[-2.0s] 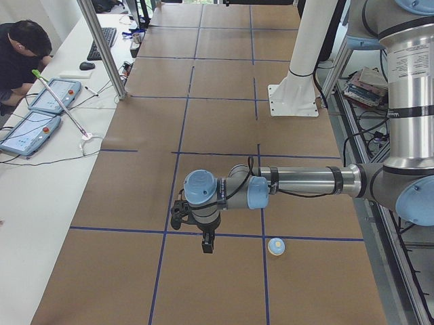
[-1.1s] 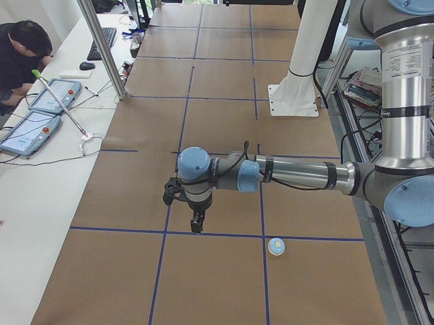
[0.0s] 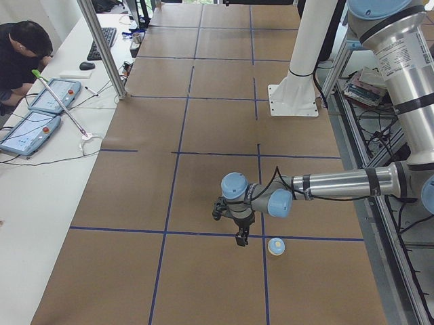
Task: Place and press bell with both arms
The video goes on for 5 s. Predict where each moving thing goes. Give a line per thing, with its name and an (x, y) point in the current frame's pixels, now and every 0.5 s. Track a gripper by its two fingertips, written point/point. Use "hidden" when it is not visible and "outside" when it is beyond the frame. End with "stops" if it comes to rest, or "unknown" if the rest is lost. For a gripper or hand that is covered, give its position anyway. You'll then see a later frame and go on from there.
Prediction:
blue and white bell: (276, 246) (276, 246) (276, 246) (273, 242) (267, 234) (254, 213) (233, 181) (212, 149) (201, 128) (194, 111) (187, 97)
robot's left gripper: (243, 243)/(250, 222) (268, 251)/(273, 230) (275, 257)/(280, 235) (277, 257)/(281, 238) (274, 250)/(278, 236) (250, 226)/(254, 212) (218, 190)/(220, 177) (211, 149)/(211, 138) (209, 118)/(208, 109) (199, 106)/(198, 98) (189, 102)/(187, 94)

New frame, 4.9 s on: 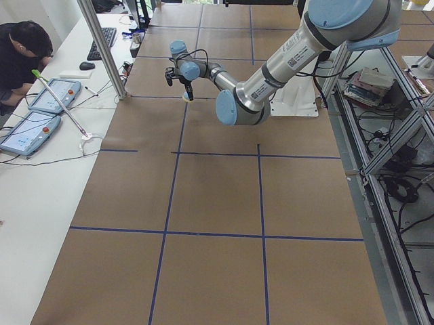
robot's left gripper: (190, 101)/(189, 94) (188, 102)/(186, 92) (185, 97)/(183, 86) (178, 109)/(179, 97) (181, 139)/(187, 125) (184, 188)/(191, 170) (205, 223)/(209, 201) (209, 225)/(212, 202) stops
robot's right gripper: (227, 10)/(225, 5) (227, 10)/(225, 5) (226, 10)/(225, 5) (220, 12)/(218, 7) (203, 28)/(203, 23) (193, 56)/(194, 50) (183, 78)/(185, 70) (178, 88)/(179, 86) (179, 93)/(179, 93) stops

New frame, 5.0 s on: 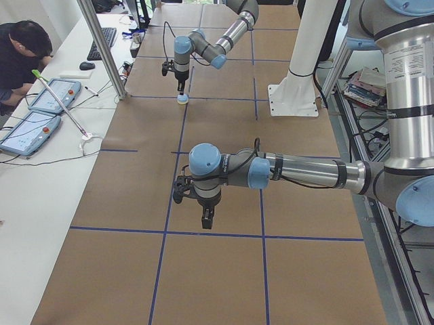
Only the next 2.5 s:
robot's right gripper: (179, 93)/(179, 93) (173, 85)/(174, 83) (175, 61)/(176, 53) (194, 30)/(191, 23) (216, 12)/(212, 6) (228, 7)/(225, 2)

